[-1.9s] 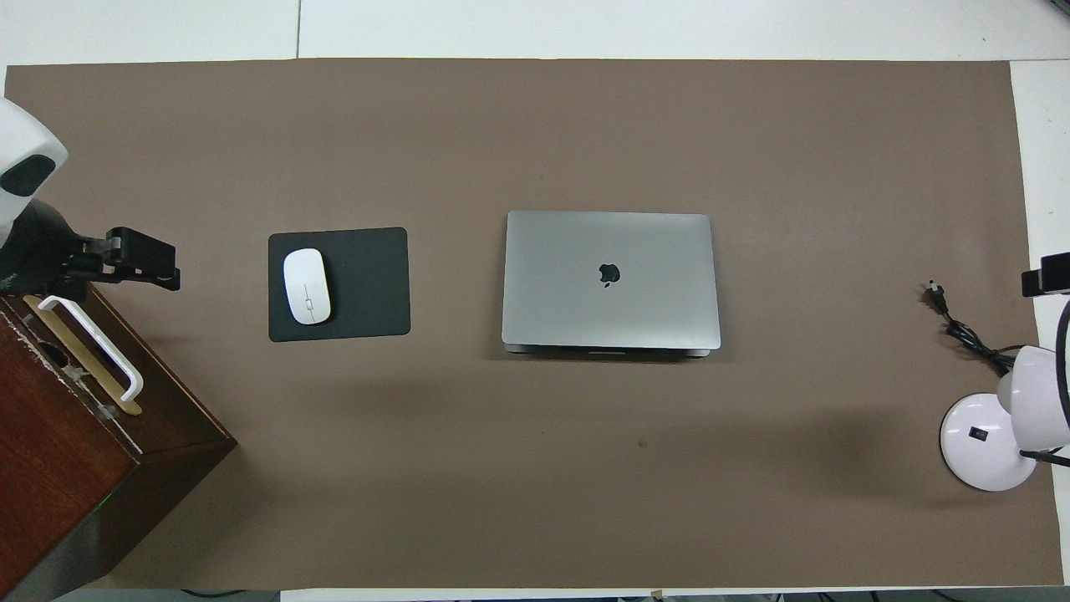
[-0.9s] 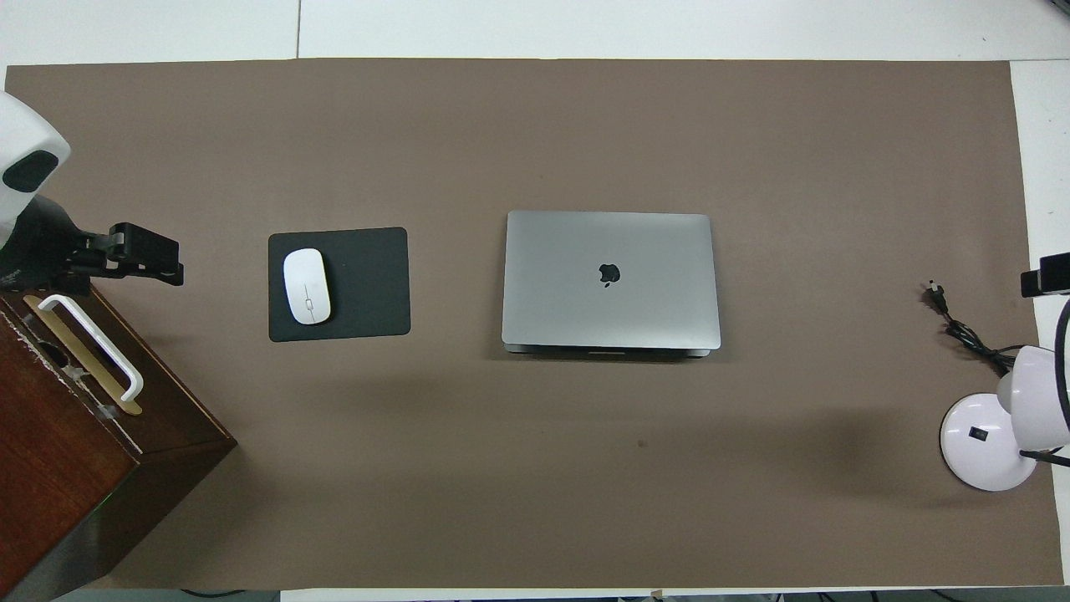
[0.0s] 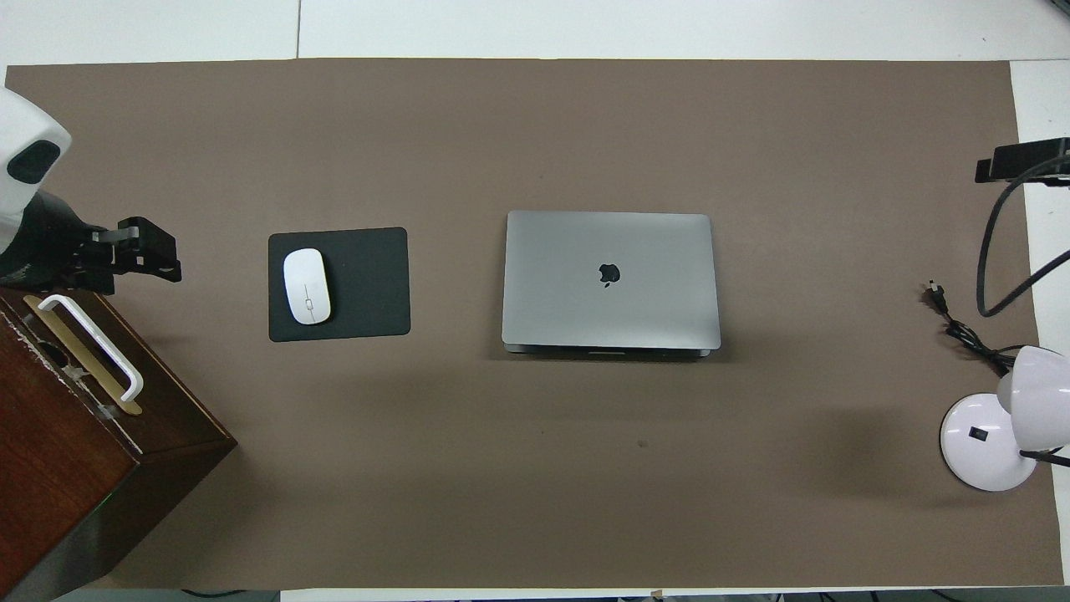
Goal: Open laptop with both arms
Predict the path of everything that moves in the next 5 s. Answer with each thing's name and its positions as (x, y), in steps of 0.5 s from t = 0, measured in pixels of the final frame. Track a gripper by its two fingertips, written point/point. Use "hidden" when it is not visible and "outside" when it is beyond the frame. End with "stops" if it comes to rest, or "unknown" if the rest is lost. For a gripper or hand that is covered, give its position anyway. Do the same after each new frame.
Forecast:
robot's left gripper: (175, 270)/(110, 284) (188, 290)/(187, 291) (267, 294)/(267, 295) (333, 293)/(333, 294) (369, 304)/(369, 304) (412, 306)/(412, 307) (447, 314)/(447, 314) (474, 313)/(474, 313) (486, 318)/(486, 319) (502, 326)/(502, 326) (512, 335)/(512, 335)
robot's right gripper: outside/(986, 169) (978, 161)/(915, 141) (872, 170)/(833, 136) (776, 213)/(753, 167) (711, 260)/(702, 205) (650, 321)/(645, 266) (637, 350)/(628, 299) (641, 358)/(632, 308) stops

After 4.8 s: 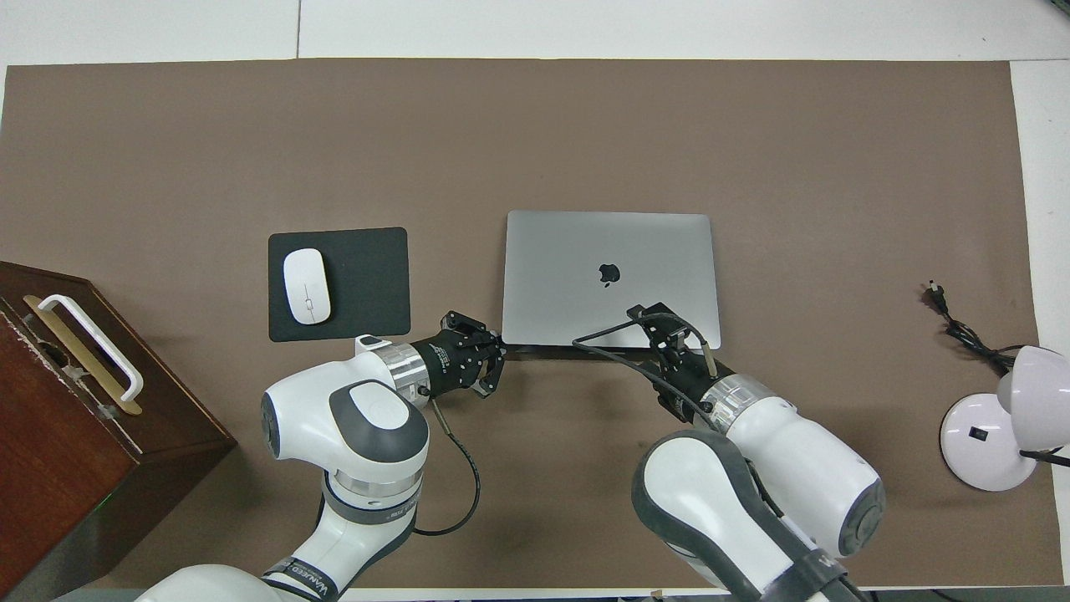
robot's right gripper: (642, 362)/(632, 311) (642, 362)/(632, 311) (641, 365)/(630, 314) (644, 351)/(635, 300) (643, 338)/(634, 287) (637, 333)/(629, 281) (632, 314)/(624, 261) (639, 276)/(634, 221) (647, 237)/(646, 179) (662, 200)/(665, 139) (674, 180)/(678, 117)

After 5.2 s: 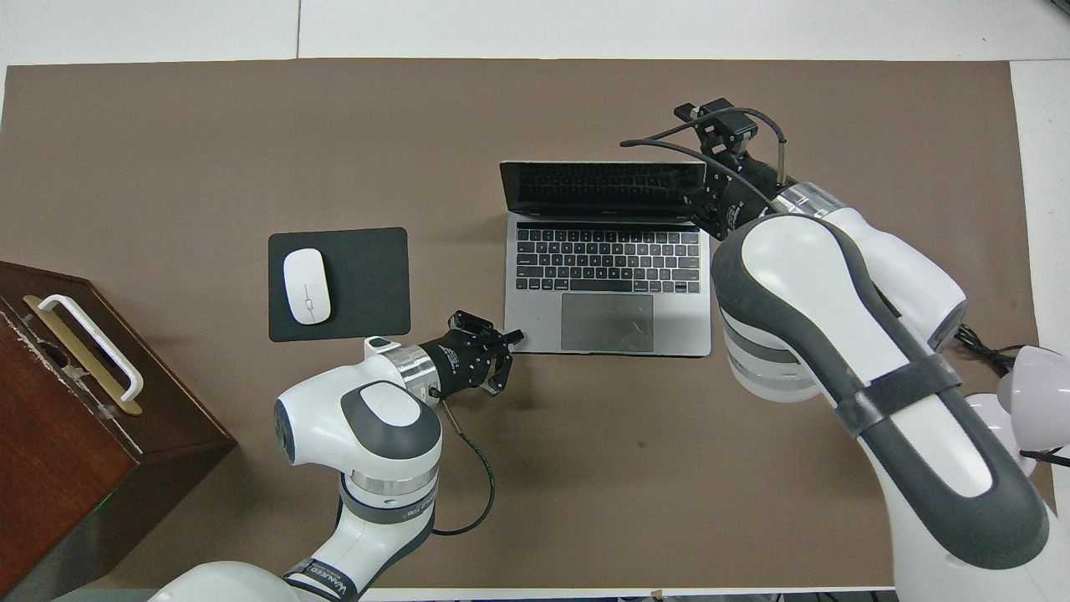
robot's left gripper: (517, 332)/(518, 332) (517, 332)/(518, 332) (517, 332)/(518, 332) (517, 332)/(518, 332) (519, 330)/(519, 330) (511, 300)/(511, 300) (469, 265)/(470, 265) (393, 206)/(393, 207) (334, 152)/(334, 152) (313, 117)/(313, 118) (271, 79)/(271, 79)
robot's right gripper: (676, 174)/(680, 110) (678, 156)/(683, 91) (684, 143)/(688, 78) (679, 139)/(686, 72) (674, 131)/(691, 55) (696, 125)/(700, 49) (804, 128)/(782, 63) (895, 162)/(845, 116) (995, 214)/(916, 191) (1050, 245)/(958, 237) outside/(978, 258)

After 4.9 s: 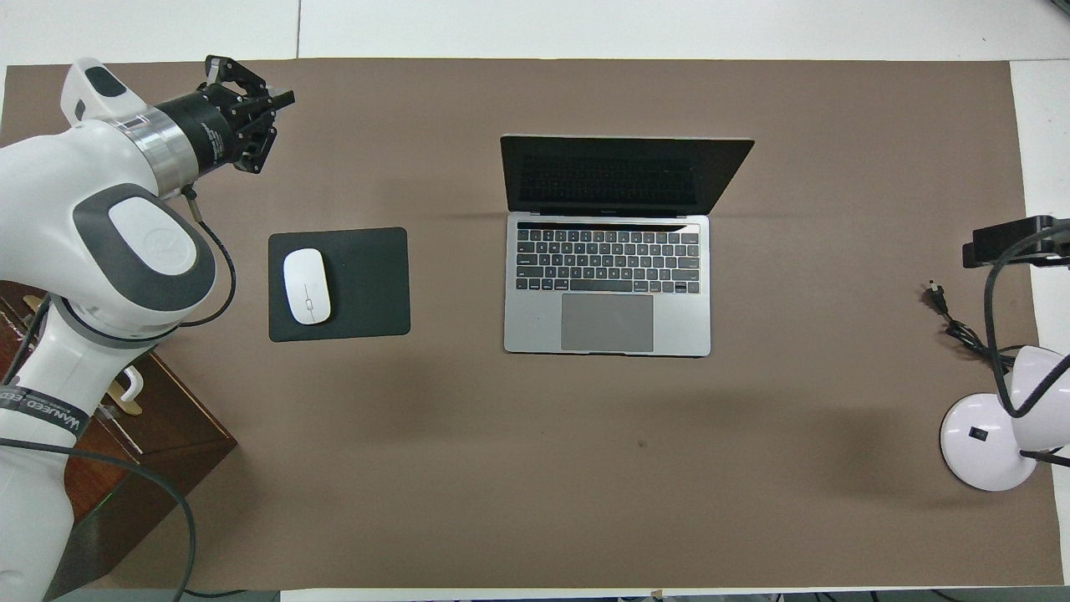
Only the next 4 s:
robot's left gripper: (283, 91)/(284, 91) (271, 92)/(271, 93) (222, 163)/(222, 164) (162, 270)/(161, 270) (159, 308)/(136, 319) (185, 293)/(106, 330) (170, 283)/(84, 299) (160, 259)/(72, 273) (183, 272)/(96, 283)
robot's right gripper: outside/(972, 255) outside/(982, 260) outside/(988, 264) outside/(985, 264) outside/(980, 267) stops

